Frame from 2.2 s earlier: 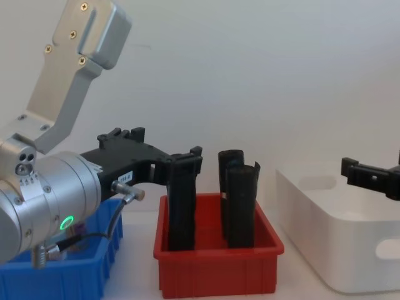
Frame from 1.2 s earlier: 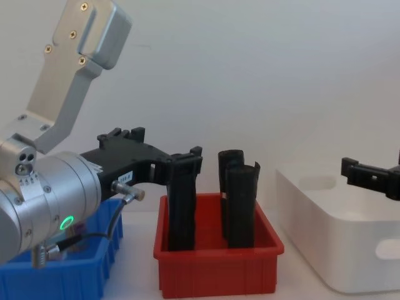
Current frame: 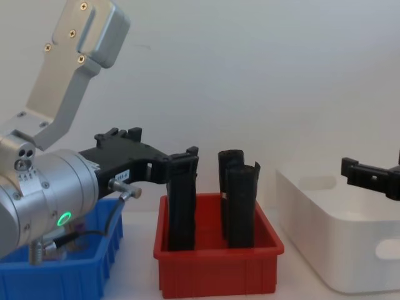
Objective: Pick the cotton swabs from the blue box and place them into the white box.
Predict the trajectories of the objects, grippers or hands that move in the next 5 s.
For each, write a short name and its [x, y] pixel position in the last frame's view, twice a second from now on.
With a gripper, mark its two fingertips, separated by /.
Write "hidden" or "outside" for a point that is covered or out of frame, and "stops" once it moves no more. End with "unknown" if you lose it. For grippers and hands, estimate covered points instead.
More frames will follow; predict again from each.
cotton swab jar with blue lid: [49, 251] [49, 251] [49, 251] [49, 251] [49, 251] [50, 249] [54, 241] [70, 213] [103, 179] [144, 157] [168, 147]
left gripper: [194, 156]/[136, 136] [169, 171]/[111, 151] [116, 196]/[64, 179] [93, 216]/[42, 200] [73, 234]/[25, 219] [67, 236]/[29, 227] [70, 226]/[35, 218] [87, 195]/[53, 187] [121, 157]/[88, 150] [162, 133]/[131, 127] [186, 121]/[155, 115]

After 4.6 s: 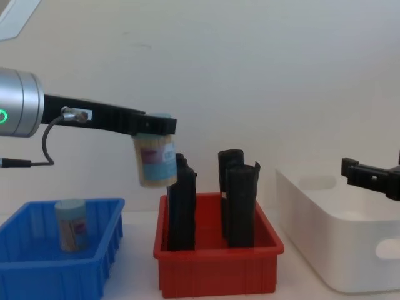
cotton swab jar with blue lid: [155, 151] [171, 146] [176, 144] [178, 143] [177, 143] [175, 144] [175, 143] [179, 141] [182, 139] [188, 136] [208, 134]
left gripper: [173, 126]/[143, 121] [189, 119]/[158, 114] [195, 117]/[163, 112] [197, 116]/[165, 111] [197, 116]/[165, 111] [197, 116]/[165, 111] [198, 116]/[165, 111] [198, 116]/[164, 110] [199, 116]/[163, 110] [201, 117]/[160, 108] [203, 117]/[156, 106]
right gripper: [346, 167]/[399, 157] [340, 167]/[396, 156] [302, 168]/[357, 154] [254, 171]/[306, 152] [216, 174]/[266, 153] [177, 177]/[226, 154] [151, 176]/[196, 153] [157, 167]/[197, 150] [164, 158]/[197, 146] [170, 153]/[202, 143] [191, 150]/[222, 140]

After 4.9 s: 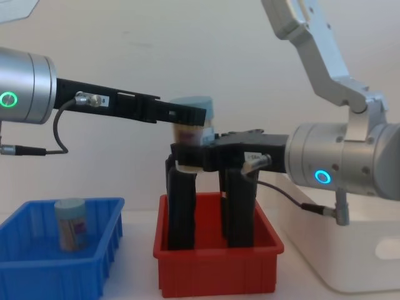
cotton swab jar with blue lid: [193, 134] [249, 131] [326, 141] [343, 163] [360, 201] [376, 239] [380, 247] stops
left gripper: [203, 117]/[156, 106] [203, 117]/[156, 106] [203, 117]/[156, 106] [203, 117]/[156, 106] [203, 117]/[156, 106] [203, 117]/[156, 106] [203, 120]/[156, 109] [202, 125]/[156, 113] [202, 131]/[155, 118] [200, 146]/[149, 128] [198, 154]/[142, 134]
right gripper: [176, 151]/[207, 141] [233, 147]/[262, 137] [306, 156]/[338, 149] [325, 176]/[358, 172] [313, 180]/[350, 175] [301, 184]/[342, 178] [304, 169]/[349, 163] [312, 150]/[358, 142] [320, 137]/[369, 129] [332, 151]/[385, 142] [342, 163]/[398, 153]

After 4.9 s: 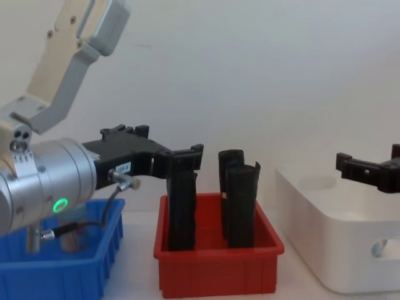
black garbage bag roll: [241, 216] [241, 216] [241, 216] [241, 216] [241, 216] [241, 216] [241, 215] [241, 215] [240, 212] [242, 188] [257, 152]
right gripper: [341, 162]/[397, 152] [346, 167]/[399, 157] [346, 167]/[399, 157] [342, 168]/[396, 157] [316, 172]/[369, 158] [278, 177]/[322, 162] [258, 182]/[296, 169] [238, 187]/[269, 176] [222, 189]/[248, 179] [225, 161]/[252, 153] [242, 122]/[270, 116]

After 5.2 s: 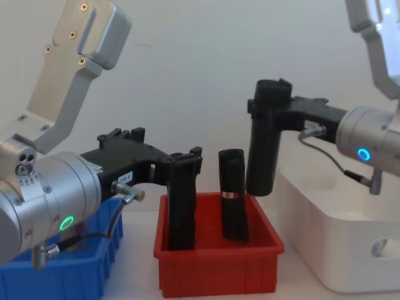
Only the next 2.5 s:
black garbage bag roll: [267, 137] [304, 137] [340, 136] [346, 161] [345, 192] [343, 223]
right gripper: [251, 106]/[281, 101] [288, 105]/[319, 101] [325, 103]/[357, 100] [330, 105]/[368, 101] [327, 108]/[372, 102] [325, 110]/[376, 104]

